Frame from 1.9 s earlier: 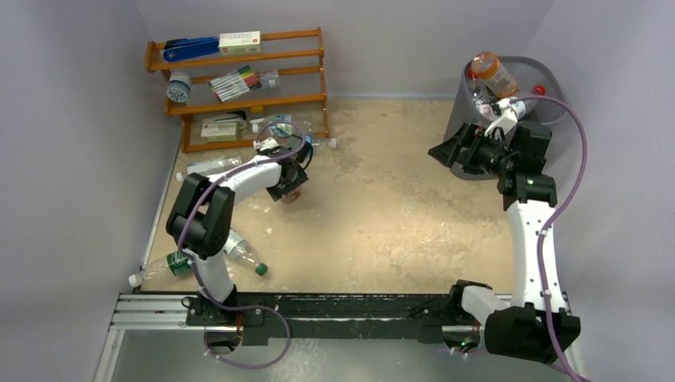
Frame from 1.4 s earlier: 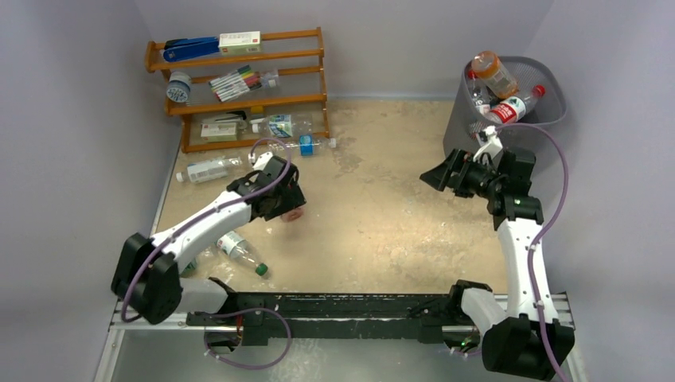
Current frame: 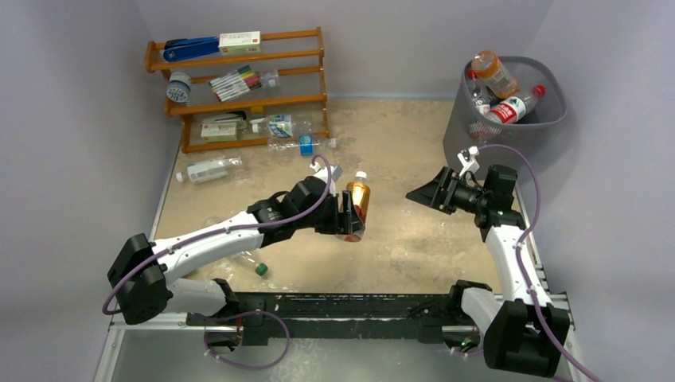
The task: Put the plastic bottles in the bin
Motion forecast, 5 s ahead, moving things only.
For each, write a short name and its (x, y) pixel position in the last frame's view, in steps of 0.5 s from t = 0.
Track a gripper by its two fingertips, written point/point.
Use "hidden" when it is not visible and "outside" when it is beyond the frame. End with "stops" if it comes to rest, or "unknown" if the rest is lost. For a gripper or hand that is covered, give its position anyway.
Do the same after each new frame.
amber bottle with red and gold label: (355, 208) (376, 214) (382, 215) (385, 216) (383, 210) (379, 198) (405, 139) (458, 100) (508, 80) (511, 82) (504, 87)
robot's left gripper: (344, 226)/(363, 226) (364, 229)/(383, 234) (368, 231)/(387, 237) (370, 232)/(390, 238) (370, 233)/(390, 240) (361, 216)/(382, 223) (341, 216)/(365, 224) (330, 221)/(354, 228) (328, 222)/(352, 230) (327, 223)/(351, 230) (333, 224)/(358, 231)
robot's right gripper: (407, 194)/(419, 199) (399, 196)/(410, 201) (387, 198)/(398, 202) (381, 200)/(392, 204) (379, 200)/(388, 204) (375, 180)/(385, 184) (393, 128)/(406, 133) (505, 52)/(524, 61) (523, 61)/(537, 75) (533, 55)/(555, 75) (513, 41)/(545, 50)

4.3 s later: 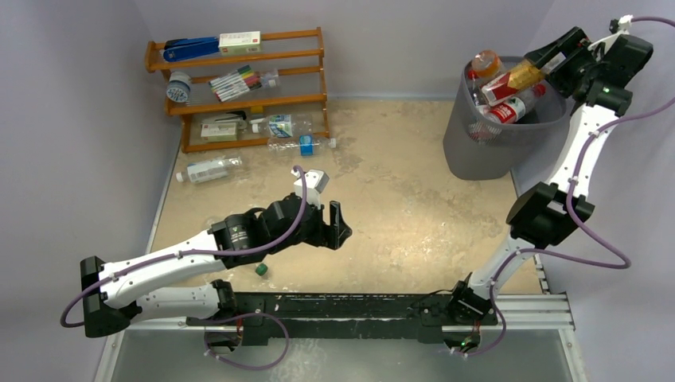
amber bottle with red and gold label: (515, 79) (504, 86) (503, 87) (503, 87) (503, 87) (503, 87) (497, 87) (493, 85) (489, 84) stops
grey mesh bin: (501, 115) (501, 115) (501, 115) (501, 115) (501, 115) (501, 115) (495, 115) (490, 114) (485, 113) stops
robot's left gripper: (326, 223)/(351, 231) (332, 224)/(356, 232) (333, 225)/(357, 232) (332, 226)/(357, 233) (332, 225)/(357, 232) (332, 225)/(357, 232) (332, 226)/(356, 234) (330, 225)/(354, 232) (321, 223)/(348, 229) (298, 206)/(329, 206) (259, 220)/(291, 205)
robot's right gripper: (528, 55)/(547, 75) (541, 45)/(571, 62) (469, 62)/(495, 65) (455, 76)/(477, 77) (457, 83)/(470, 84) (463, 91)/(464, 91) (456, 87)/(456, 87) (443, 85)/(444, 85) (428, 81)/(450, 83) (448, 54)/(480, 57) (415, 77)/(439, 75)

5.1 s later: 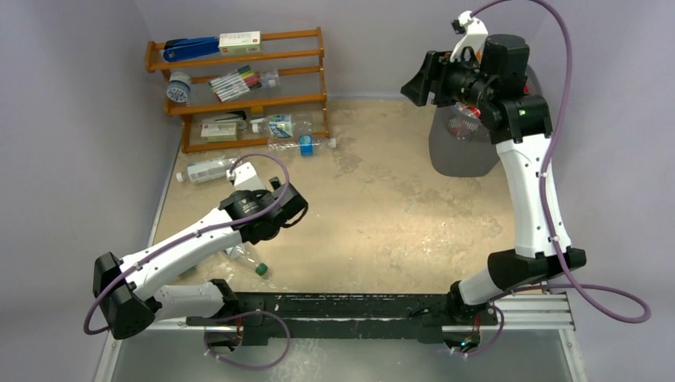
clear bottle with green cap: (235, 247) (235, 247) (236, 246) (251, 237) (280, 219) (325, 204) (339, 203) (341, 202) (352, 189) (415, 99) (474, 60)
robot's left gripper: (250, 224)/(281, 207) (227, 240)/(254, 219) (230, 250)/(256, 230) (249, 246)/(265, 236) (281, 224)/(297, 218) (321, 211)/(336, 210) (337, 212)/(351, 212) (341, 213)/(356, 214) (331, 205)/(352, 206) (311, 199)/(334, 200) (303, 202)/(327, 204)
robot's right gripper: (403, 88)/(426, 85) (375, 107)/(395, 103) (366, 115)/(386, 111) (361, 120)/(381, 116) (355, 141)/(373, 138) (345, 170)/(361, 170) (337, 181)/(352, 180) (334, 188)/(347, 188) (337, 173)/(347, 173) (414, 78)/(426, 81) (490, 37)/(506, 45)

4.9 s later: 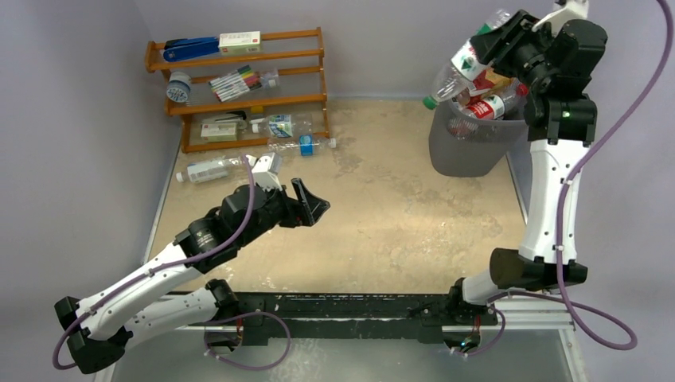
clear bottle with green cap: (468, 59) (513, 69) (509, 85) (505, 91) (506, 97) (514, 106) (518, 105) stops
robot's left gripper: (304, 202)/(328, 203) (300, 204)/(324, 206) (298, 205)/(323, 207) (299, 206)/(325, 208) (301, 207)/(328, 209) (284, 206)/(315, 203) (245, 219)/(274, 198) (209, 226)/(226, 194) (197, 243)/(203, 211) (189, 264)/(188, 234) (196, 264)/(196, 251)
robot's right gripper: (477, 38)/(493, 44) (544, 42)/(559, 54) (528, 67)/(541, 79) (510, 73)/(527, 88) (521, 64)/(546, 85) (525, 57)/(553, 78) (444, 66)/(474, 74) (393, 98)/(423, 97) (378, 121)/(408, 120) (369, 134)/(399, 131) (367, 140)/(396, 137)

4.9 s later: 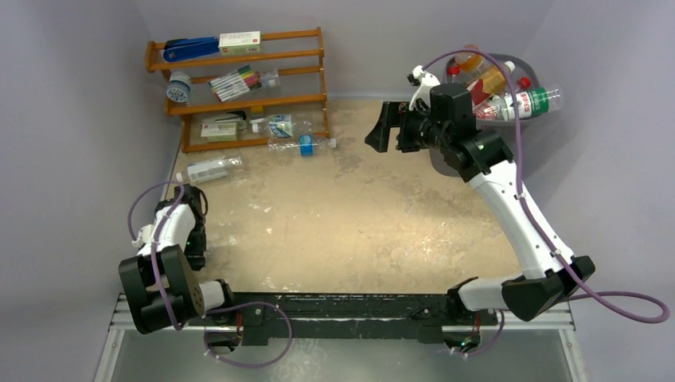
clear bottle with dark green label and white cap: (174, 264) (184, 247) (226, 223) (276, 219) (325, 214) (354, 224) (358, 221) (362, 219) (367, 206) (390, 131) (478, 44)
robot's left gripper: (196, 268)/(196, 249) (206, 252)/(208, 239) (246, 234)/(254, 223) (295, 233)/(307, 227) (328, 229)/(341, 227) (352, 242)/(364, 245) (350, 240)/(363, 243) (355, 239)/(367, 244) (347, 232)/(368, 240) (313, 210)/(338, 217) (298, 212)/(324, 217)
robot's right gripper: (367, 139)/(396, 136) (366, 141)/(394, 139) (369, 142)/(398, 140) (380, 181)/(408, 179) (372, 215)/(392, 218) (358, 207)/(370, 214) (358, 204)/(365, 209) (356, 204)/(365, 210) (356, 199)/(363, 202) (383, 116)/(396, 120) (483, 21)/(502, 29)

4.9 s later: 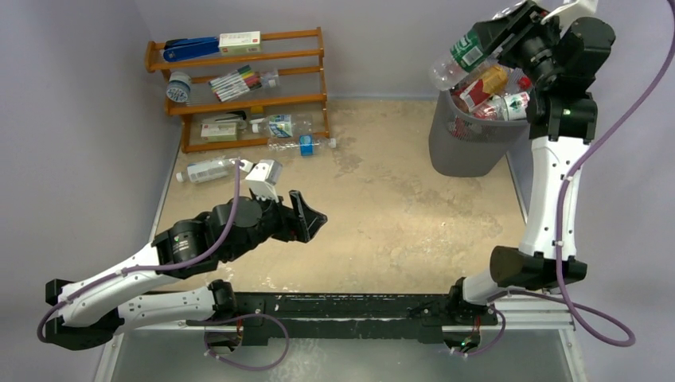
clear bottle with dark green label and white cap: (477, 44) (488, 45) (487, 52) (485, 57) (485, 61) (488, 60) (493, 79) (495, 85) stops
robot's left gripper: (299, 211)/(326, 216) (289, 212)/(317, 217) (286, 211)/(315, 215) (287, 211)/(317, 216) (289, 210)/(319, 216) (289, 210)/(319, 215) (291, 209)/(320, 214) (292, 209)/(321, 214) (299, 205)/(332, 210) (289, 179)/(320, 175) (279, 154)/(306, 145)
robot's right gripper: (478, 25)/(497, 33) (495, 27)/(513, 38) (491, 33)/(509, 44) (485, 41)/(507, 55) (488, 37)/(514, 52) (503, 28)/(530, 45) (509, 24)/(538, 40) (509, 33)/(538, 48) (473, 60)/(500, 68) (437, 104)/(463, 102) (428, 130)/(451, 126)

